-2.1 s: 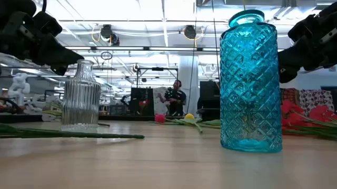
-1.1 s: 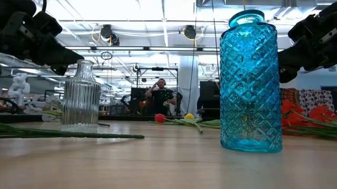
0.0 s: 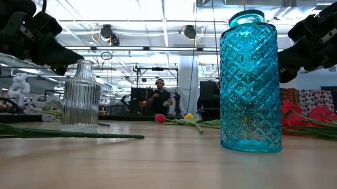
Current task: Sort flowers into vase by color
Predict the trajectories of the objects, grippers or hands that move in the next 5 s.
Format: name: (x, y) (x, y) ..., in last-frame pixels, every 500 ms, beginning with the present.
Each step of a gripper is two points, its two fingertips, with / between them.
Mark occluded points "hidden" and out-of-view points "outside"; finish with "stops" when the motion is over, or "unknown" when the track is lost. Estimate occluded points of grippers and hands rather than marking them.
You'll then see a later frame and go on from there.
robot's right gripper: (262, 66)/(262, 66) (262, 66)/(262, 66) (259, 66)/(259, 66) (252, 62)/(252, 62) (239, 59)/(239, 59) (257, 92)/(257, 92) (270, 103)/(270, 103) (290, 103)/(290, 103) (325, 81)/(325, 81) outside outside

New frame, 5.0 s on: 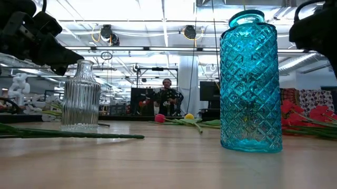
red flower bunch: (310, 120) (310, 120) (305, 120) (294, 114) (279, 105) (246, 51) (233, 22) (225, 9) (211, 4) (150, 8) (98, 7)
robot's right gripper: outside (327, 127)/outside (312, 152)/outside (316, 155)/(322, 153) (306, 129)/(307, 129) (239, 65)/(239, 65) (221, 34)/(221, 34) (212, 20)/(212, 20) outside outside outside

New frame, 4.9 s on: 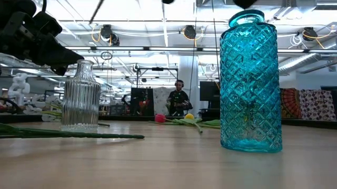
red flower bunch: (99, 6) (96, 13) (99, 17) (100, 21) (96, 30) (95, 35) (97, 34) (104, 30) (106, 27) stops
robot's right gripper: outside outside outside outside (92, 17)/(93, 18) (90, 34)/(95, 38) (83, 28)/(94, 37) (117, 20)/(126, 30) (164, 12)/(174, 23) outside/(208, 4) outside

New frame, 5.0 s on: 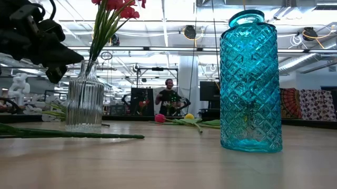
white flower bunch: (55, 111) (55, 111) (55, 111) (55, 111) (55, 111) (55, 111) (55, 111) (60, 112) (65, 113) (69, 114) (71, 114)
robot's left gripper: (81, 60)/(81, 59) (81, 60)/(81, 59) (89, 61)/(89, 60) (101, 35)/(101, 35) (118, 21)/(118, 21) (108, 50)/(112, 48) (87, 83)/(100, 82) (62, 105)/(77, 109) (73, 119)/(88, 120) (85, 113)/(100, 113) (92, 125)/(106, 123)
robot's right gripper: outside (229, 12)/(233, 17) (241, 51)/(245, 59) (239, 73)/(240, 79) (238, 78)/(239, 84) (240, 79)/(240, 85) (240, 78)/(240, 84) stops

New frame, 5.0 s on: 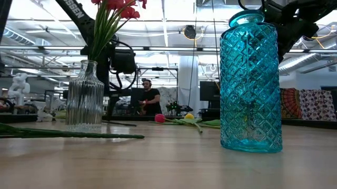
white flower bunch: (71, 114) (87, 113) (108, 113) (140, 71) (163, 41) (171, 27) (179, 13) (180, 13) (188, 9) (206, 7) (220, 5)
robot's left gripper: (92, 125)/(106, 123) (96, 125)/(101, 125) (101, 125)/(102, 125) (129, 95)/(129, 95) (166, 39)/(166, 39) (178, 16)/(178, 16) (180, 12)/(180, 12) (180, 11)/(180, 11) (177, 13)/(178, 7) (149, 13)/(150, 7) (121, 20)/(121, 14)
robot's right gripper: (243, 79)/(242, 85) (242, 79)/(242, 85) (236, 75)/(236, 81) (235, 79)/(239, 86) (209, 36)/(211, 45) (186, 11)/(187, 20) (171, 6)/(173, 14) (171, 9)/(171, 10) (175, 9)/(175, 10) outside outside

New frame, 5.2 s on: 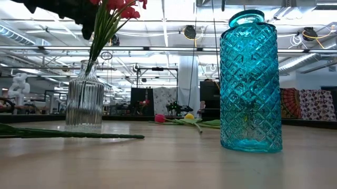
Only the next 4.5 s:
white flower bunch: (223, 4) hidden (240, 5) (243, 5) (245, 5) (246, 11) (248, 13) (250, 14) (251, 20) (251, 32)

